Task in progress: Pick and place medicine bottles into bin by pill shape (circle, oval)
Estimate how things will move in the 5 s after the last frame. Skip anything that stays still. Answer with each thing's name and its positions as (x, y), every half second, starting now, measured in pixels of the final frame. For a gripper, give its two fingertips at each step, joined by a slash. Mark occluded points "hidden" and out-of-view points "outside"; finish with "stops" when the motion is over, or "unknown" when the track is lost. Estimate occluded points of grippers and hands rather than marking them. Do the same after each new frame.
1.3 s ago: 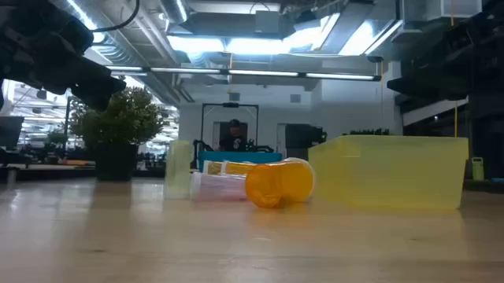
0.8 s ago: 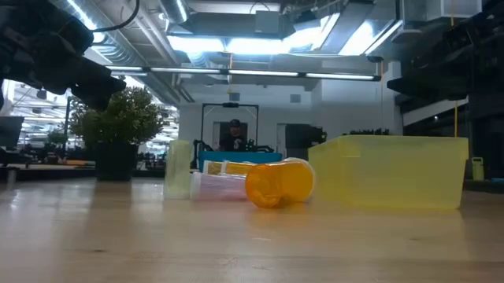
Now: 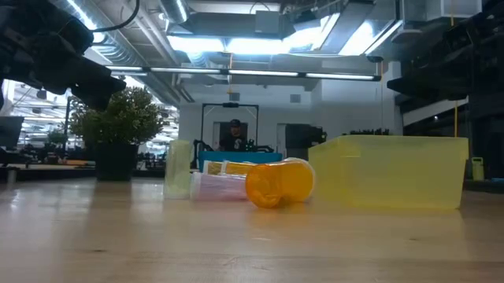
robot's left gripper: (123, 86)/(110, 75) (123, 86)/(110, 75) (123, 86)/(110, 75) (123, 86)/(110, 75) (123, 86)/(110, 75) (123, 86)/(110, 75) (123, 86)/(110, 75) (124, 82)/(111, 71) (140, 66)/(134, 53) (157, 46)/(150, 30) (188, 83)/(182, 71)
robot's right gripper: (405, 77)/(387, 85) (405, 77)/(387, 85) (398, 66)/(385, 86) (405, 31)/(387, 60) (370, 41)/(367, 62) (326, 30)/(329, 50) (291, 49)/(299, 69) (285, 55)/(294, 75) stops

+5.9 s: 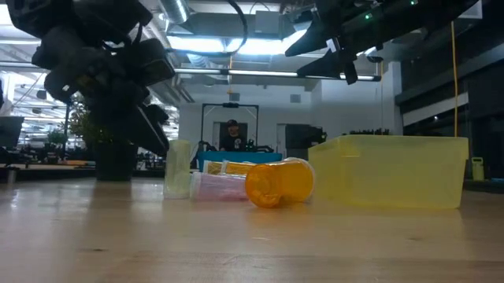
pale yellow pill bottle: (178, 170) (178, 170) (190, 164) (213, 144) (230, 125) (232, 120) hidden hidden hidden hidden hidden
robot's left gripper: (170, 155)/(162, 150) (184, 160)/(175, 156) (193, 153)/(187, 150) (237, 109)/(239, 108) (233, 112)/(236, 112) (228, 118)/(233, 117) (227, 117)/(234, 117) (231, 117)/(237, 116) (223, 134)/(228, 133) (222, 132)/(224, 131) (217, 133)/(214, 128)
robot's right gripper: (286, 54)/(297, 73) (286, 56)/(297, 74) (286, 56)/(297, 74) (286, 56)/(297, 74) (286, 56)/(297, 74) (286, 56)/(297, 74) (286, 56)/(297, 74) (286, 56)/(297, 75) (286, 57)/(297, 75) (286, 57)/(297, 75) (289, 64)/(302, 82)

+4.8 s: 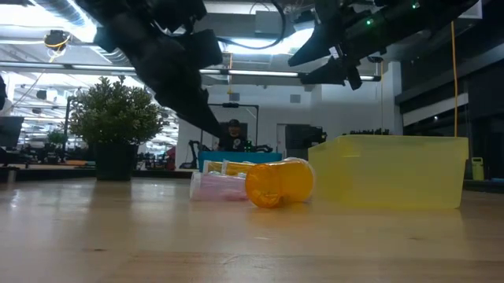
light teal pill bottle: hidden hidden hidden hidden hidden hidden (236, 137) (228, 128) (232, 124) hidden hidden
robot's left gripper: (218, 133)/(216, 129) (210, 146)/(206, 142) (224, 164)/(219, 166) (224, 172)/(215, 176) (219, 184)/(213, 187) (216, 185)/(214, 186) (224, 134)/(224, 135) (217, 131)/(220, 131) (222, 128)/(226, 128) stops
robot's right gripper: (288, 64)/(300, 82) (293, 68)/(309, 83) (293, 68)/(309, 83) (294, 70)/(309, 85) stops

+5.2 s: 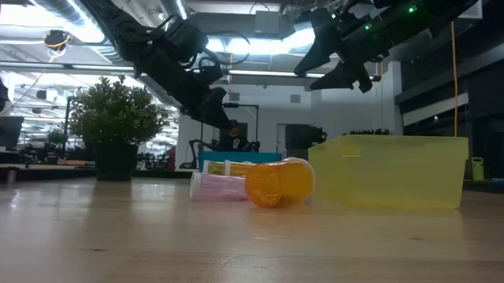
robot's left gripper: (223, 128)/(229, 128) (235, 124)/(238, 124) (213, 135)/(210, 135) (156, 107)/(148, 107) (128, 122)/(120, 122) (135, 121)/(129, 120) (148, 98)/(141, 96) (152, 102)/(149, 99) stops
robot's right gripper: (294, 73)/(309, 88) (295, 74)/(310, 89) (292, 72)/(305, 89) (292, 72)/(305, 88) (292, 72)/(305, 89) (291, 72)/(304, 88) (285, 93)/(298, 106) (247, 85)/(259, 102) (254, 133)/(265, 144) (260, 165)/(270, 172) (242, 132)/(239, 148)

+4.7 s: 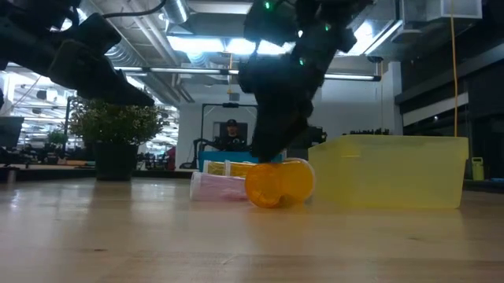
pink pill bottle: (221, 187) (221, 187) (221, 187) (221, 187) (207, 177) (202, 132) (209, 111) (217, 120) (224, 129) hidden hidden
large orange pill bottle: (280, 183) (280, 183) (290, 183) (300, 182) stops
robot's left gripper: (152, 103)/(148, 100) (152, 102)/(148, 100) (151, 103)/(148, 101) (151, 103)/(148, 101) (149, 108)/(144, 106) (148, 109)/(143, 108) (147, 111)/(141, 111) stops
robot's right gripper: (250, 153)/(259, 162) (226, 143)/(225, 158) (218, 200)/(212, 196) (213, 202)/(214, 198) (206, 198)/(210, 195) (178, 118)/(185, 116) (213, 126)/(219, 125) (213, 133)/(220, 132) (213, 133)/(220, 132) (215, 136)/(230, 135) (205, 91)/(219, 95)

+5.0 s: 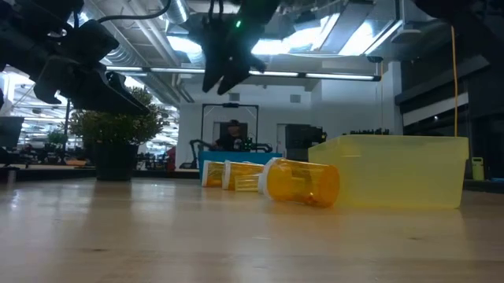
small teal pill bottle: hidden hidden hidden hidden hidden hidden hidden hidden (209, 105) (217, 113) (226, 121)
robot's right gripper: (205, 91)/(219, 95) (248, 128)/(262, 131) (271, 172)/(279, 170) (269, 188)/(275, 185) (263, 188)/(271, 186) (264, 192)/(271, 190) (265, 197)/(274, 194) (231, 169)/(237, 169) (191, 95)/(198, 95) (209, 110)/(216, 109) (220, 126)/(225, 128)

